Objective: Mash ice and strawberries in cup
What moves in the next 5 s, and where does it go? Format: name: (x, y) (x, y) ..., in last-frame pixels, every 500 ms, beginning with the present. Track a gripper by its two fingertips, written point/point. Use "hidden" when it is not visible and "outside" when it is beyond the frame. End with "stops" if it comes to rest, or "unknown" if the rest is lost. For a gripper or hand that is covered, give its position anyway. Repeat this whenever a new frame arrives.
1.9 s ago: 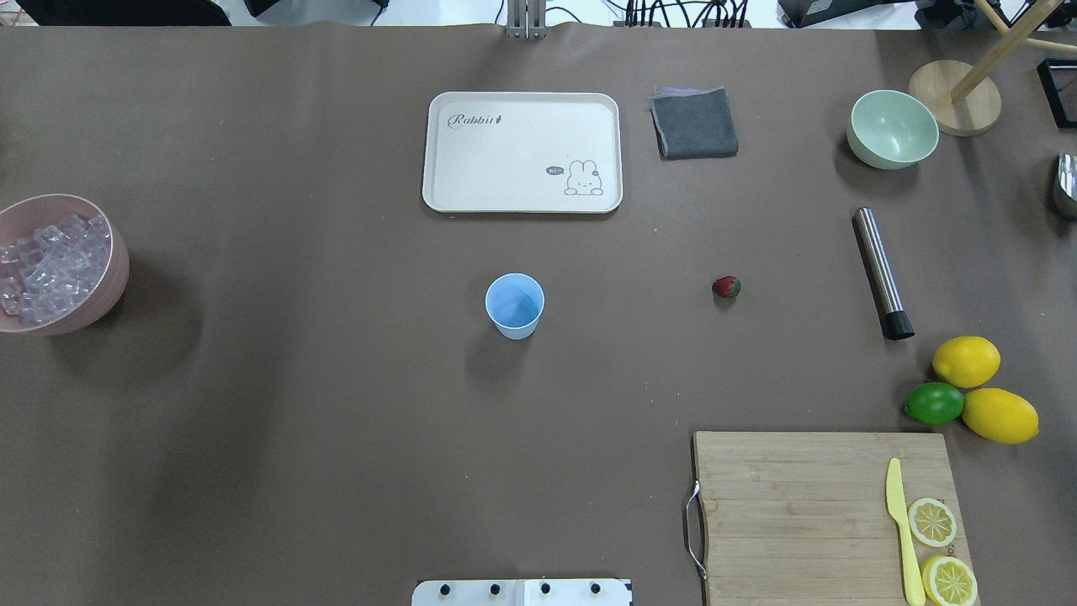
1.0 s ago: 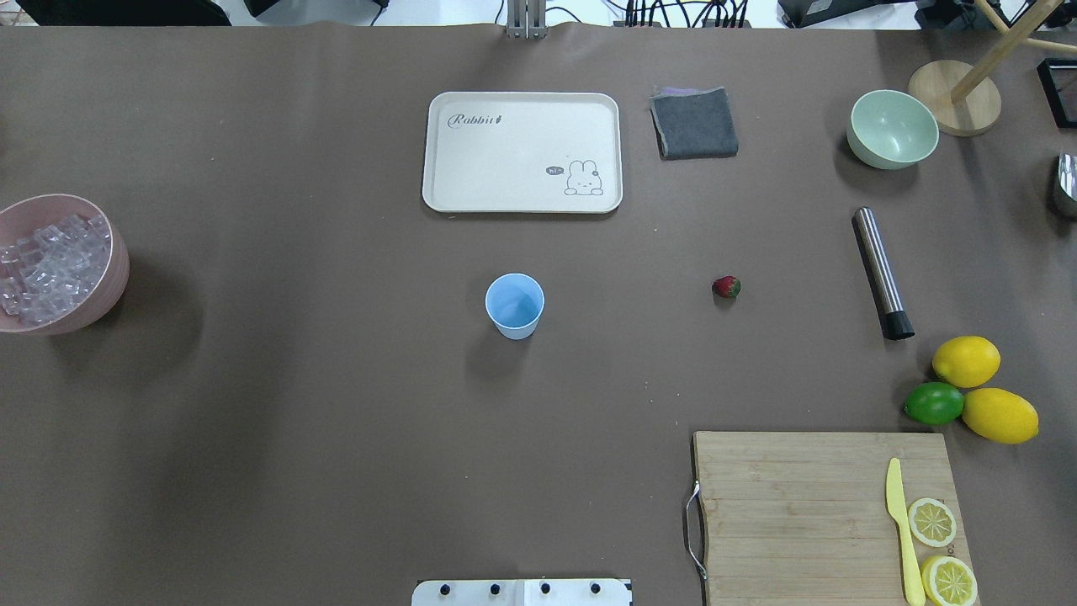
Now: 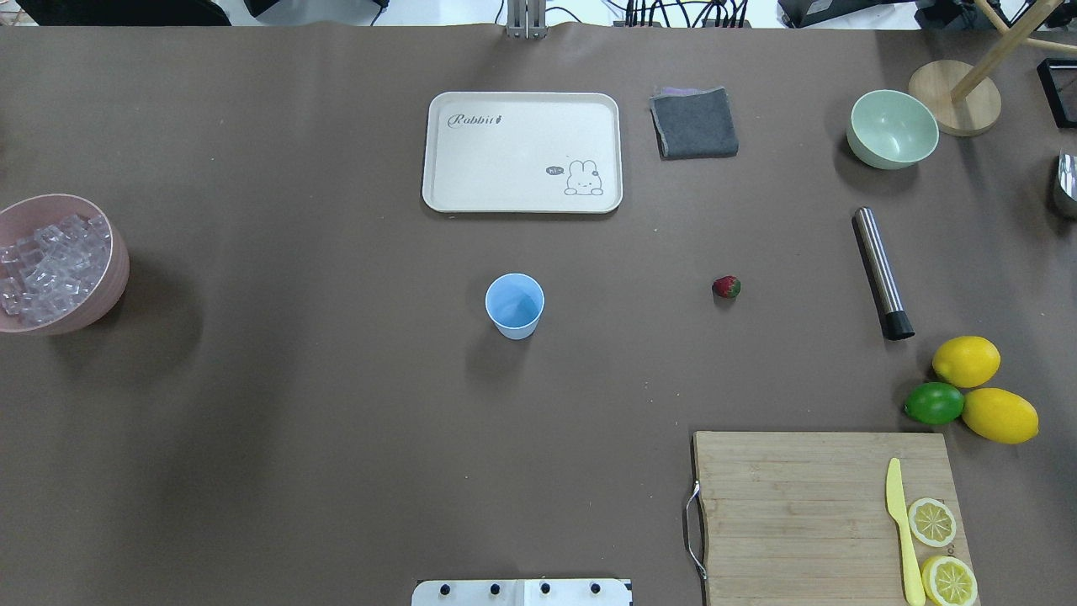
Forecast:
robot's left gripper: outside outside outside outside outside outside outside/(24, 238) outside/(53, 251) (16, 246)/(69, 263) (22, 252)/(73, 268) (27, 252)/(76, 266)

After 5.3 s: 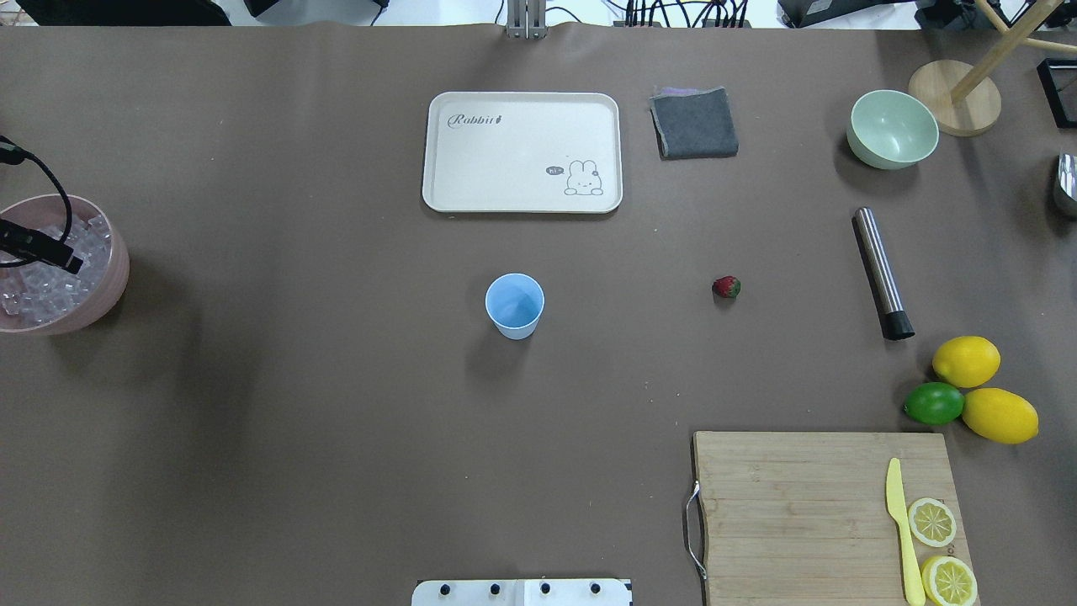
clear ice cube: (64, 278) (64, 272) (65, 263) (74, 231) (226, 220) (391, 270) (498, 298) (521, 302) (515, 298) (517, 306) (518, 311)
robot's left gripper: (32, 253)/(77, 266) (47, 257)/(77, 265) (51, 246)/(78, 255) (62, 216)/(91, 223) (216, 213)/(248, 213) (383, 266)/(419, 264) (496, 300)/(532, 298) (502, 291)/(536, 290) (498, 290)/(533, 289) (445, 266)/(511, 265) (305, 212)/(367, 232)

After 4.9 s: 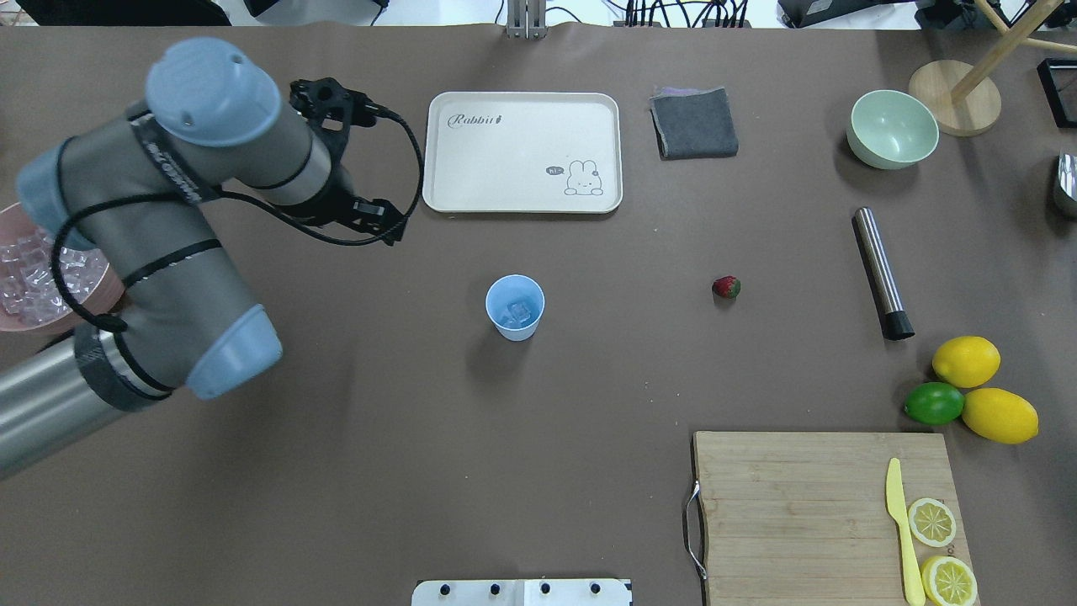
clear ice cube: (77, 271) (77, 271) (77, 271) (77, 271) (77, 271) (77, 271) (77, 271) (77, 271) (75, 269) (69, 258) (128, 223)
robot's left gripper: (329, 221)/(392, 237) (147, 195)/(209, 218) (17, 223)/(87, 236) outside/(62, 257) (9, 255)/(72, 265) (18, 264)/(81, 274) (22, 267)/(82, 277) (28, 270)/(84, 280) (52, 274)/(70, 277) (46, 264)/(64, 268) (49, 212)/(68, 215)

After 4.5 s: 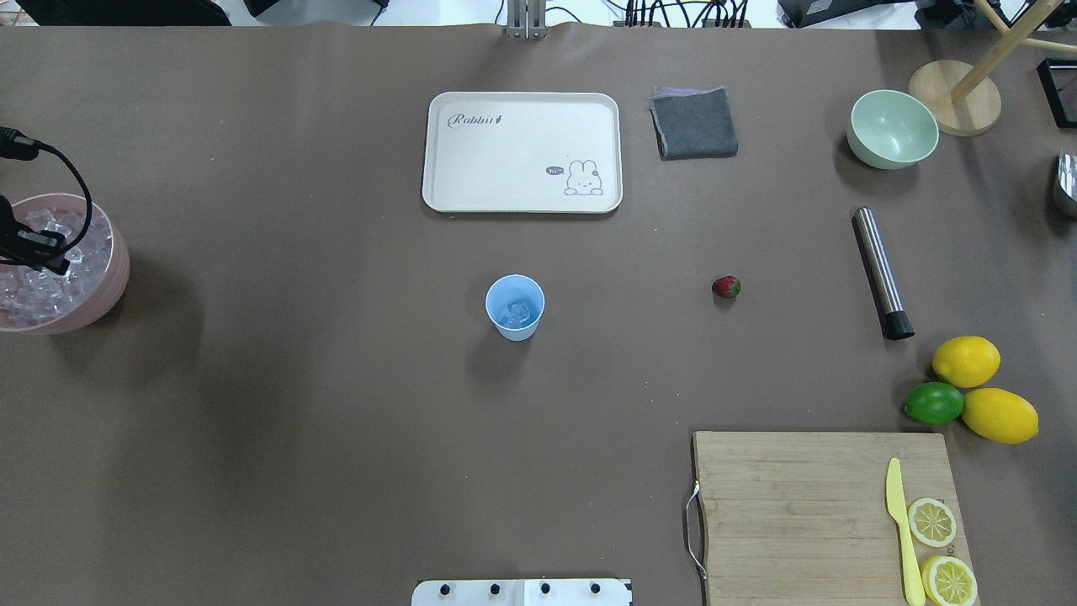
clear ice cube: (69, 258) (130, 223) (232, 214) (408, 251) (471, 274) (490, 292) (508, 309) stops
red strawberry: (725, 288) (725, 288) (725, 288) (725, 288) (725, 288) (725, 288) (725, 288) (725, 288) (725, 288) (717, 285) (684, 275)
robot's left gripper: (45, 264)/(63, 267) (51, 211)/(70, 214) (248, 213)/(267, 213) (421, 253)/(440, 251) (489, 274)/(507, 271) (496, 285)/(523, 282) (438, 271)/(504, 264) (335, 250)/(402, 247) (254, 249)/(321, 247) (220, 238)/(291, 236) (210, 223)/(283, 223)
robot's right gripper: outside outside outside outside outside (997, 224)/(1052, 209) (860, 235)/(918, 225) (757, 268)/(815, 256) (719, 280)/(769, 269) (716, 290)/(755, 282) (712, 286)/(732, 283)

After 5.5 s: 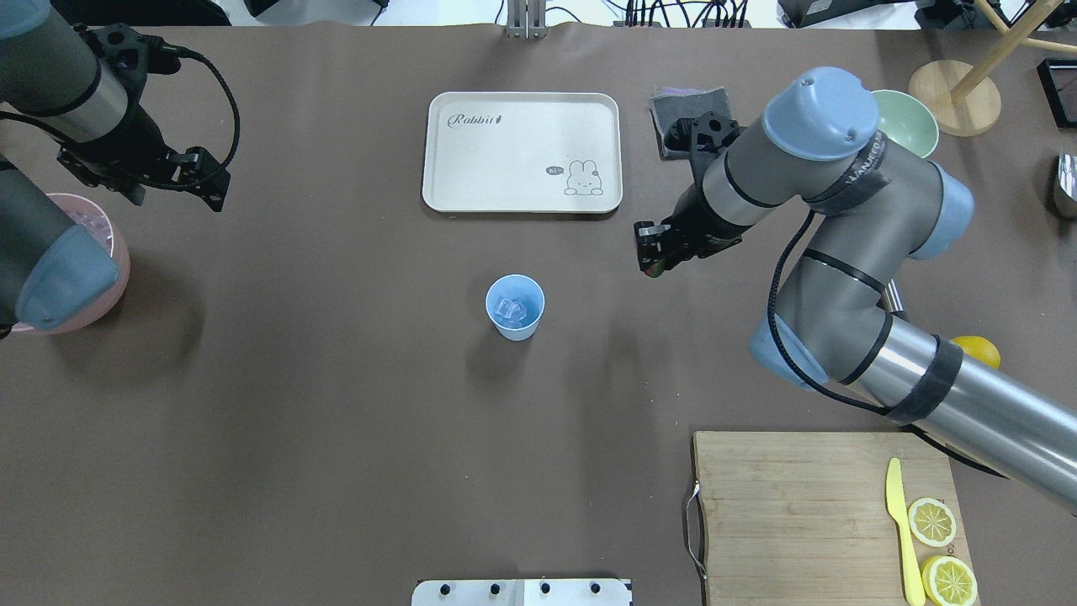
red strawberry: (653, 266) (561, 273) (522, 291) (515, 298) (515, 299) (523, 315) stops
robot's left gripper: (146, 197)/(219, 204) (94, 182)/(169, 195) (67, 164)/(144, 178) (33, 161)/(109, 181) (28, 165)/(105, 181) (13, 158)/(92, 173) outside/(66, 161) outside/(36, 148) outside/(24, 155) outside/(9, 162) outside/(5, 160)
robot's right gripper: (642, 267)/(663, 266) (545, 271)/(568, 272) (506, 293)/(530, 293) (499, 298)/(523, 298) (499, 296)/(522, 296) (493, 290)/(547, 291) (595, 244)/(661, 242) (750, 213)/(812, 204) (854, 216)/(915, 206) (877, 225)/(936, 218) (842, 234)/(897, 231)

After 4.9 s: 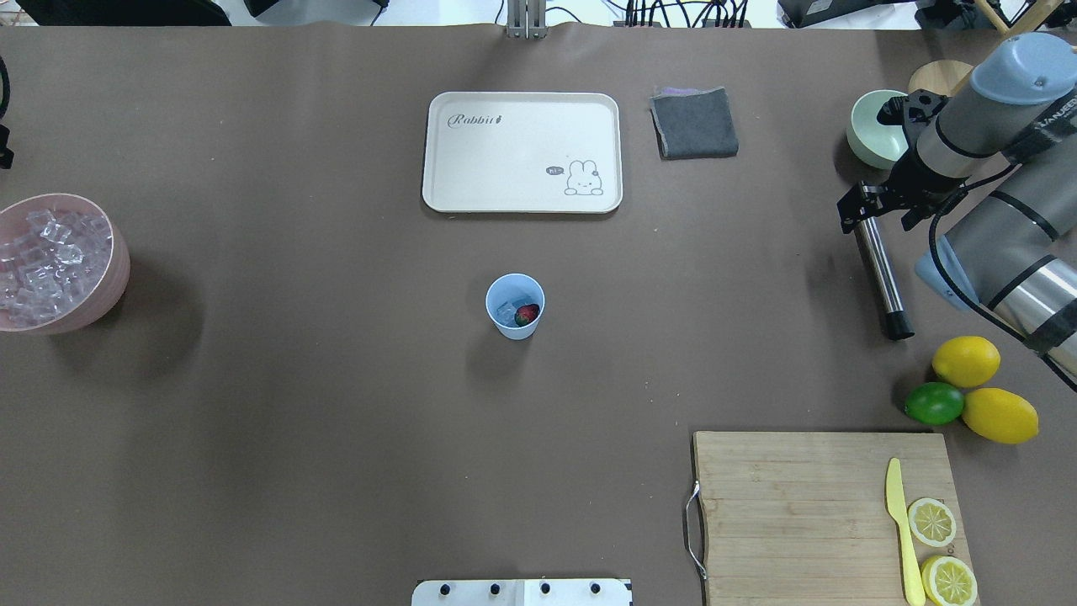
steel muddler with black tip: (882, 273) (882, 273) (878, 265) (865, 246) (806, 187) (713, 129) (581, 149) (527, 195) (517, 214) (508, 235) (512, 251)
robot's left gripper: outside/(5, 161) outside/(3, 161) outside/(3, 160) outside/(3, 160) outside/(1, 163) outside outside/(4, 177) outside outside outside outside
robot's right gripper: (844, 231)/(900, 228) (836, 240)/(885, 237) (853, 240)/(873, 239) (842, 214)/(859, 212) (786, 146)/(804, 142) (687, 70)/(706, 65) (551, 106)/(572, 99) (515, 155)/(537, 149) (495, 172)/(516, 166) (494, 202)/(515, 195) (495, 223)/(515, 215)

